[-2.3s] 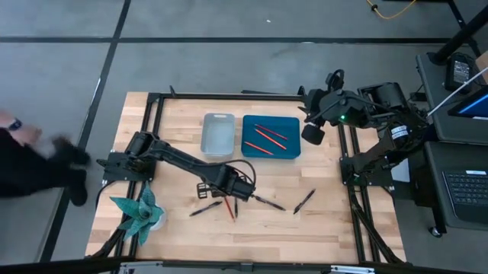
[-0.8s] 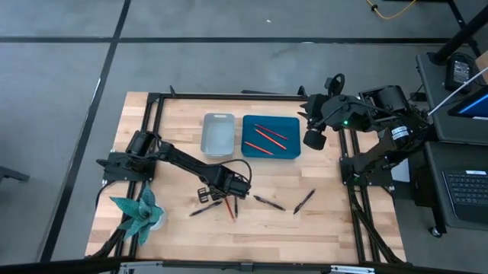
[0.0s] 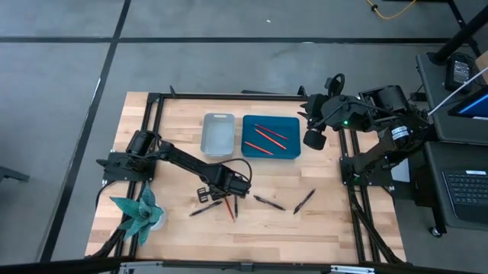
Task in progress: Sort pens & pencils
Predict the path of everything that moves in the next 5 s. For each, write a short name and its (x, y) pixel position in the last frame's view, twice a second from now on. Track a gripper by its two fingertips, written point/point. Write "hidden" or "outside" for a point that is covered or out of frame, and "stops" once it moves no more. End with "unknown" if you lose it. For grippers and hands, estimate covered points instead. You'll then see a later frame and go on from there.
red pencil: (228, 204) (228, 202) (229, 201) (228, 196) (224, 191) (223, 174) (222, 151) (231, 136) (250, 127) (261, 121) (273, 123)
robot's left gripper: (221, 195)/(226, 194) (223, 196)/(225, 195) (224, 194)/(225, 194) (227, 187)/(228, 187) (223, 180)/(224, 180) (224, 166)/(225, 166) (225, 147)/(225, 148) (231, 135)/(231, 136) (254, 124)/(255, 125) (265, 120)/(266, 120) (280, 121)/(280, 122)

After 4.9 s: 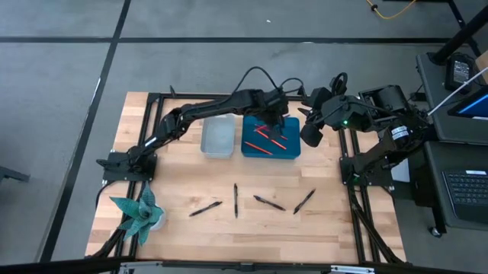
red pencil: (273, 123) (272, 124) (272, 124) (274, 118) (274, 111) (273, 107) (272, 110) (269, 115) (267, 119) stops
robot's left gripper: (279, 121)/(279, 122) (280, 121)/(280, 122) (279, 121)/(279, 122) (282, 113)/(282, 113) (279, 107)/(280, 108) (279, 97)/(279, 98) (278, 106)/(279, 107) (274, 112)/(275, 113) (275, 117)/(276, 117) (269, 115)/(270, 116) (272, 115)/(273, 116)
robot's right gripper: (299, 109)/(302, 105) (299, 109)/(302, 105) (299, 109)/(302, 105) (301, 103)/(304, 98) (309, 105)/(312, 100) (321, 111)/(325, 107) (303, 115)/(306, 111) (297, 107)/(300, 104) (287, 109)/(289, 106) (287, 107)/(289, 104) (286, 111)/(287, 107)

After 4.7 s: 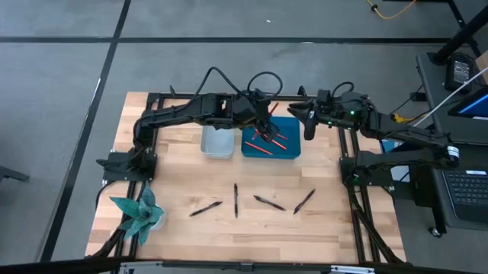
robot's left gripper: (269, 115)/(270, 116) (272, 115)/(273, 116) (272, 116)/(273, 117) (272, 117)/(273, 118) (273, 116)/(274, 117) (273, 115)/(274, 115) (274, 116)/(275, 117) (273, 116)/(274, 117) (273, 116)/(274, 117) (271, 115)/(272, 116) (254, 104)/(254, 105)
robot's right gripper: (287, 109)/(289, 105) (286, 110)/(287, 107) (280, 109)/(280, 106) (280, 109)/(280, 106) (280, 110)/(280, 107) (279, 112)/(279, 109) (272, 113)/(272, 109) (273, 112)/(273, 109) (273, 111)/(273, 110) (274, 107)/(274, 107) (276, 118)/(277, 117)

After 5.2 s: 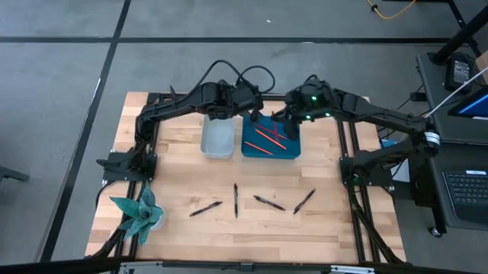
red pencil: (274, 126) (275, 124) (275, 128) (270, 134) (267, 136) (264, 137) (262, 138) (265, 141) stops
robot's left gripper: (245, 101)/(246, 102) (226, 88)/(227, 89) (207, 64)/(208, 65) (201, 59)/(202, 60) (198, 55)/(199, 56) (197, 54)/(198, 55) (197, 55)/(198, 55) (197, 55)/(198, 55) (197, 55)/(198, 55) (196, 54)/(197, 55) (206, 65)/(207, 66)
robot's right gripper: (271, 119)/(271, 118) (269, 125)/(269, 125) (270, 128)/(271, 128) (265, 133)/(265, 132) (262, 132)/(262, 131) (260, 133)/(260, 132) (259, 135)/(259, 135) (259, 137)/(259, 136) (259, 138)/(259, 135) (266, 128)/(267, 123) (299, 167)/(302, 161)

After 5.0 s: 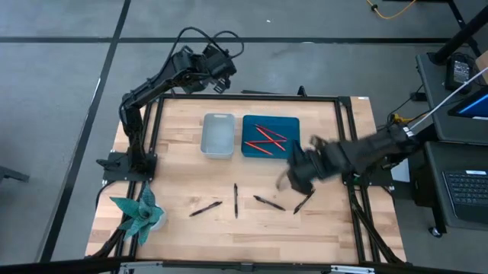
robot's left gripper: (206, 65)/(207, 66) (238, 118)/(239, 119) (247, 177)/(247, 178) (239, 198)/(239, 199) (239, 183)/(240, 184) (242, 168)/(243, 169) (243, 157)/(244, 158) (243, 158)/(244, 159) (243, 161)/(243, 162) (243, 161)/(243, 162) (242, 151)/(243, 152)
robot's right gripper: (299, 167)/(302, 161) (311, 199)/(313, 194) (310, 210)/(312, 204) (313, 213)/(315, 207) (313, 205)/(314, 199) (322, 210)/(320, 204) (306, 206)/(303, 202) (307, 208)/(303, 204) (305, 206)/(304, 205) (304, 206)/(303, 205) (296, 206)/(295, 204)

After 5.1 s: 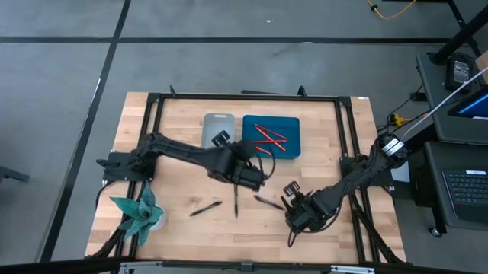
black pen: (300, 201) (292, 200) (283, 194) (277, 186) (274, 181) (271, 179) (250, 180) (237, 179) (234, 178) (230, 184) (225, 190)
robot's left gripper: (241, 146)/(242, 147) (234, 125)/(235, 126) (235, 130)/(236, 130) (230, 133)/(232, 133) (226, 136)/(227, 137) (207, 193)/(208, 194) (206, 191)/(207, 192) (209, 202)/(209, 202) (194, 218)/(194, 218) (201, 207)/(201, 207) (215, 217)/(215, 217)
robot's right gripper: (296, 206)/(295, 204) (292, 206)/(291, 205) (278, 198)/(278, 197) (271, 185)/(271, 184) (272, 182)/(272, 181) (266, 180)/(266, 179) (242, 186)/(242, 185) (230, 180)/(230, 178) (230, 182)/(230, 181) (224, 191)/(224, 189) (219, 197)/(219, 196)

